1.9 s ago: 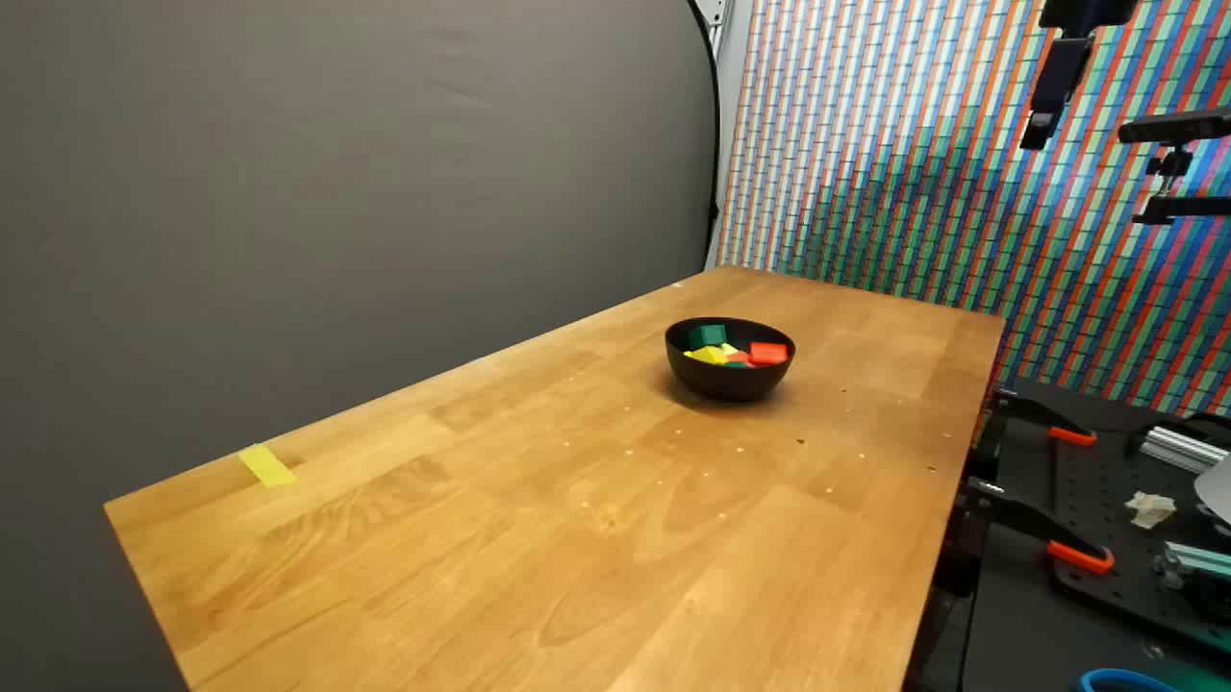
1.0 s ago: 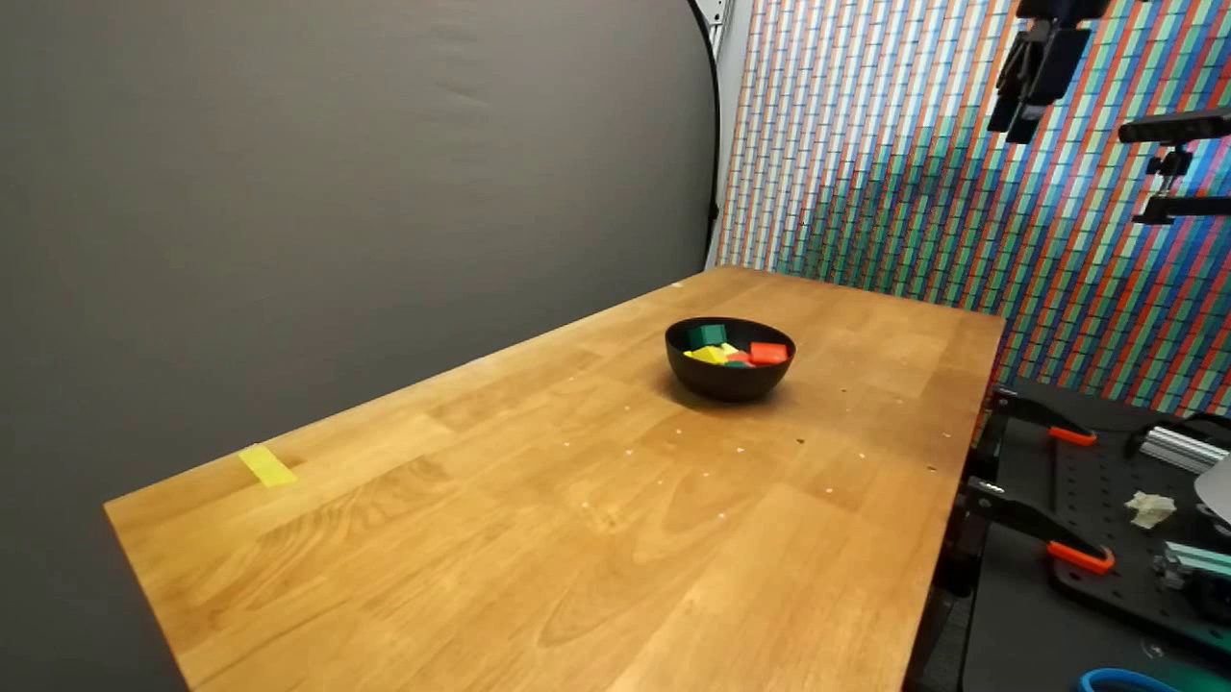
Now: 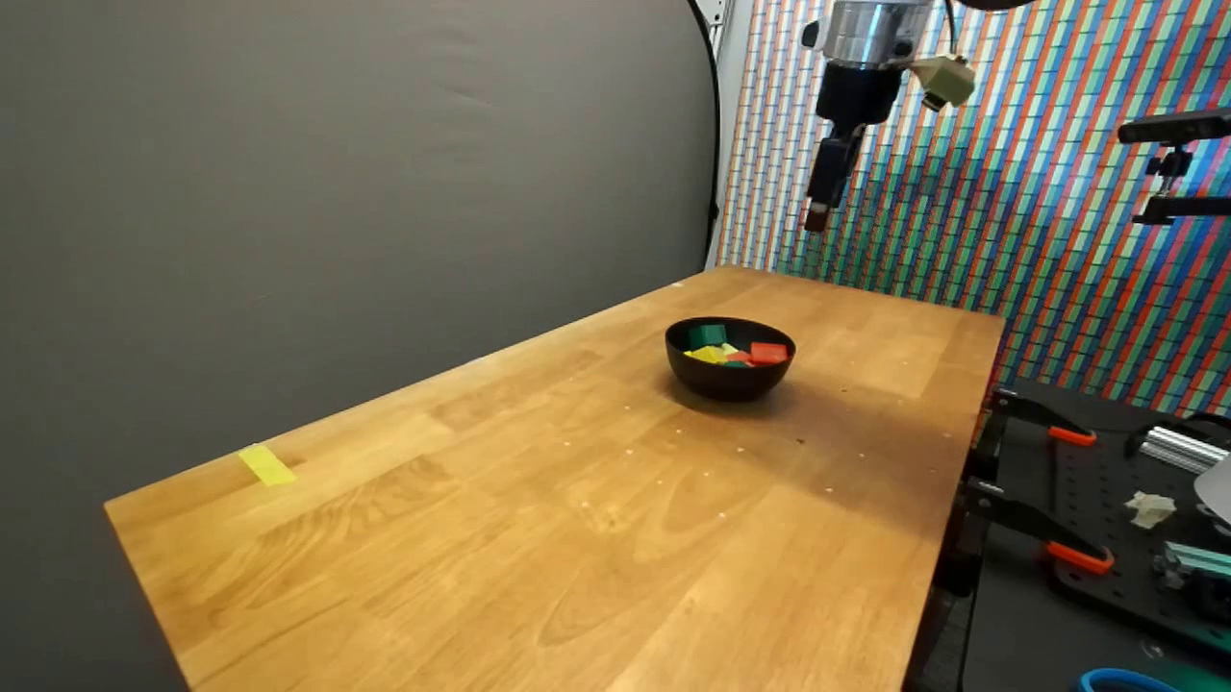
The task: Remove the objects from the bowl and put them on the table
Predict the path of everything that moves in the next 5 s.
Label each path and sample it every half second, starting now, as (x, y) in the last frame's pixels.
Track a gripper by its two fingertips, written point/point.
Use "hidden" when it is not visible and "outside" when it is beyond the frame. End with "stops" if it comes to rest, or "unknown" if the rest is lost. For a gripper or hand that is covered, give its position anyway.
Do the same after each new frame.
gripper: (829, 207)/(815, 231) (802, 238)/(786, 259) (807, 288)/(785, 302) (761, 307)/(730, 327) (730, 332)/(697, 353) (723, 353)/(696, 367) (730, 353)/(702, 365) (734, 315)/(706, 319) (747, 324)/(712, 331) (739, 350)/(708, 361) (723, 358)/(706, 365)

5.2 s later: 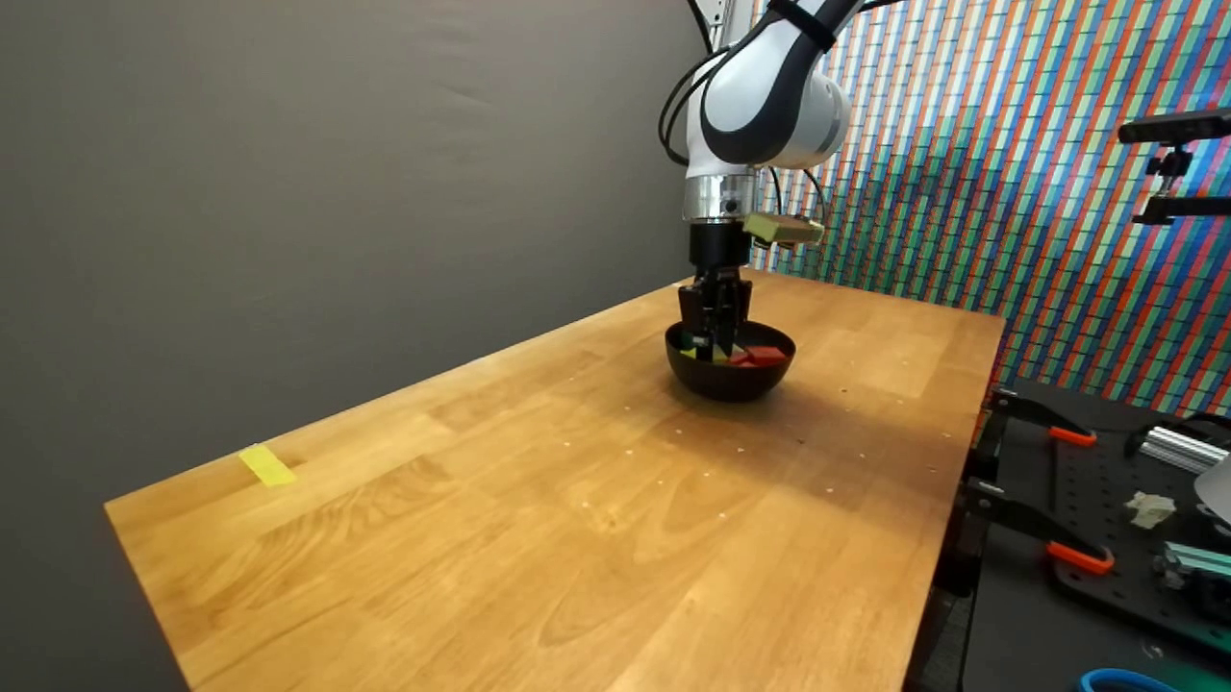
yellow pentagonal block: (702, 356) (693, 319) (653, 332) (634, 410) (628, 416) (622, 422) stops
green block: (700, 340) (700, 338) (700, 338) (700, 338) (700, 338) (700, 338) (700, 338) (701, 338) (719, 312) (745, 271) (811, 283)
gripper: (724, 358)/(706, 365) (714, 307)/(702, 318) (666, 319)/(663, 338) (645, 394)/(644, 420) (656, 331)/(651, 373) (739, 267)/(717, 292) (753, 308)/(719, 324) (733, 332)/(699, 346) (712, 344)/(695, 351) (736, 286)/(718, 292) (825, 286)/(805, 290)

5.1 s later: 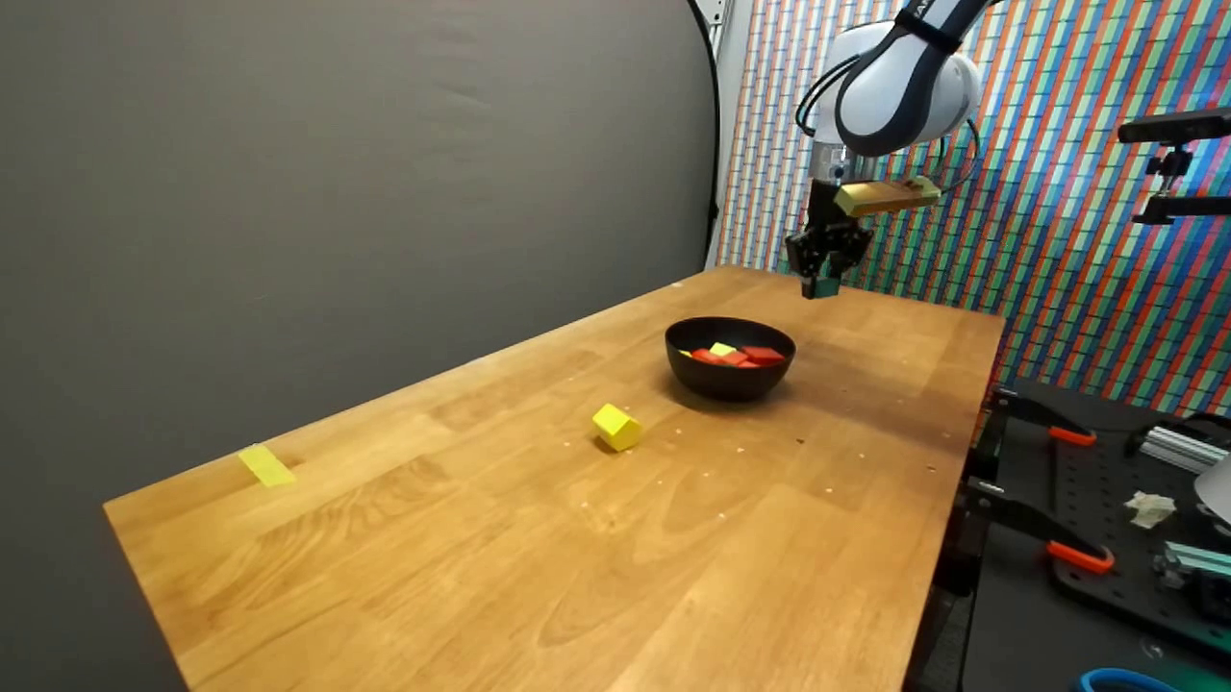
green block: (821, 286) (818, 344) stops
red oblong block: (708, 358) (708, 358) (708, 358) (708, 358) (708, 358) (708, 358) (705, 356) (701, 354) (700, 346) (714, 305) (727, 263)
pale yellow block: (723, 352) (723, 352) (723, 352) (723, 352) (723, 352) (725, 352) (723, 350) (721, 348) (721, 341) (734, 299) (746, 258)
gripper: (829, 294)/(809, 298) (838, 325)/(802, 334) (811, 268)/(768, 277) (792, 263)/(751, 272) (773, 301)/(734, 315) (749, 337)/(717, 355) (740, 358)/(714, 381) (732, 365)/(715, 386) (720, 339)/(705, 361) (738, 263)/(718, 282) (759, 265)/(734, 278)

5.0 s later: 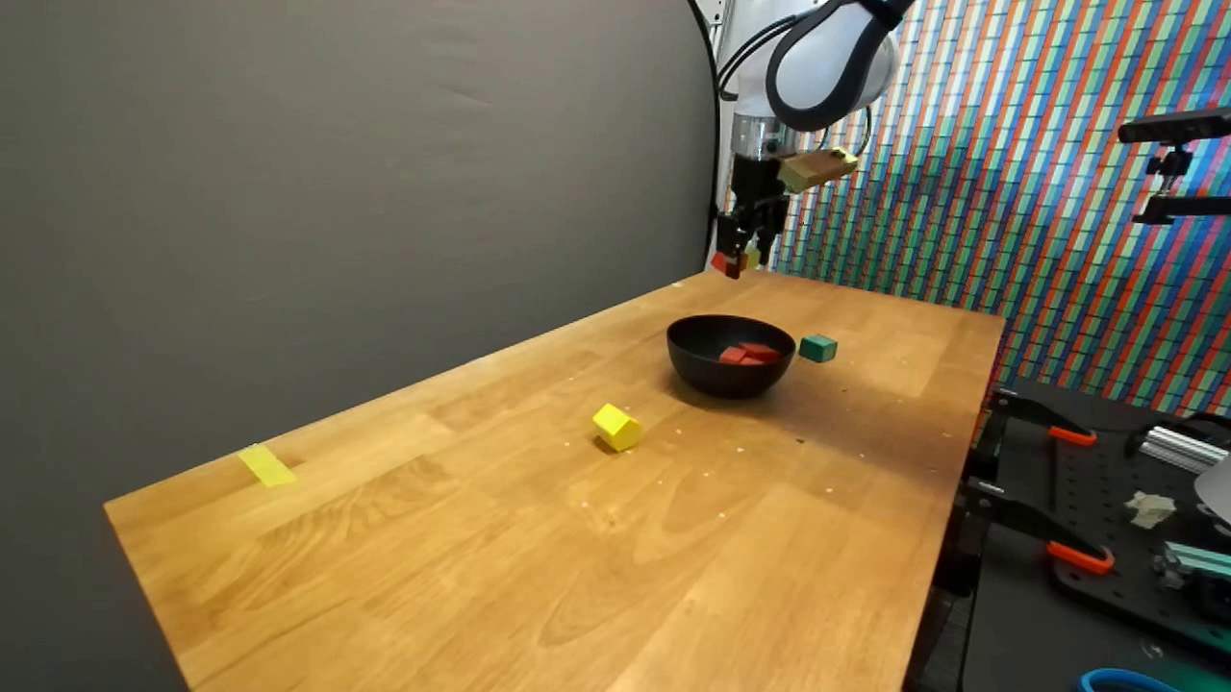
red oblong block: (727, 263) (703, 308) (694, 324) stops
pale yellow block: (746, 258) (722, 305) (714, 321) (714, 321) (714, 321) (714, 321) hidden hidden hidden hidden hidden
red cube: (733, 358) (733, 358) (733, 358) (733, 358) (733, 358) (733, 358) (733, 358) (729, 355) (726, 353) (715, 352) (672, 356)
gripper: (759, 265)/(734, 278) (734, 311)/(708, 323) (733, 302)/(699, 318) (744, 258)/(714, 274) (755, 302)/(748, 323) (756, 311)/(745, 334) (738, 328)/(727, 354) (729, 337)/(718, 363) (729, 347)/(720, 367) (716, 344)/(711, 357) (653, 289)/(651, 306)

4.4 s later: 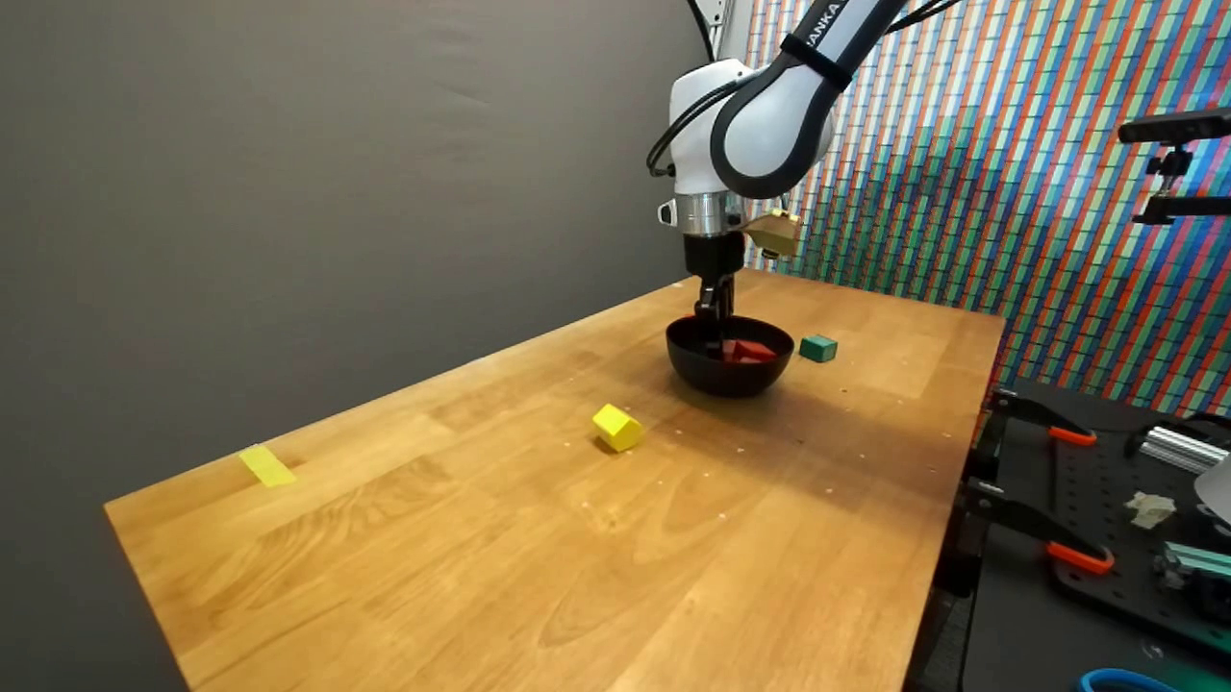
red cube: (723, 352) (681, 355) (638, 359) (610, 361) stops
gripper: (721, 350)/(717, 362) (666, 295)/(663, 311) (622, 314)/(620, 332) (610, 330)/(605, 360) (658, 258)/(652, 292) (741, 271)/(764, 297) (741, 278)/(770, 302) (719, 300)/(756, 320) (720, 322)/(766, 339) (743, 342)/(781, 354) (751, 353)/(773, 359)

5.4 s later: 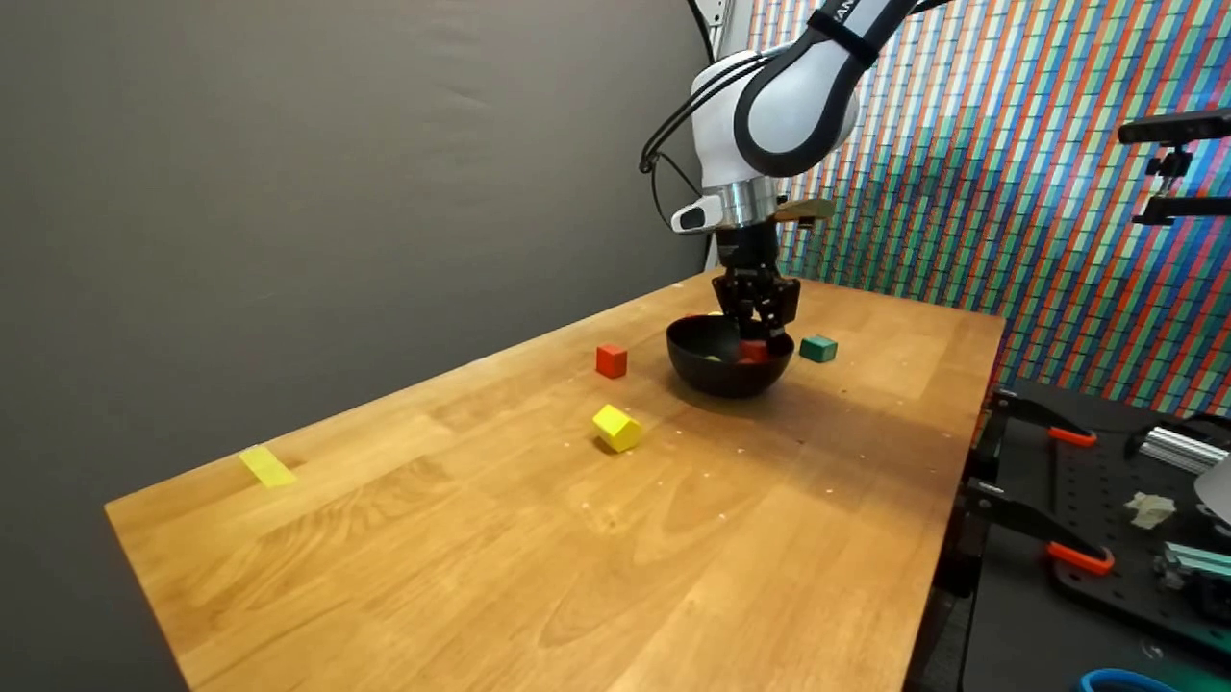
red triangular block: (754, 352) (757, 329) (739, 390) (731, 426) stops
gripper: (751, 346)/(773, 351) (751, 312)/(773, 326) (732, 376)/(758, 394) (716, 416)/(750, 435) (694, 371)/(749, 405) (706, 271)/(733, 302) (721, 286)/(731, 304) (707, 317)/(714, 332) (703, 347)/(709, 362) (694, 358)/(698, 375) (694, 365)/(697, 383)

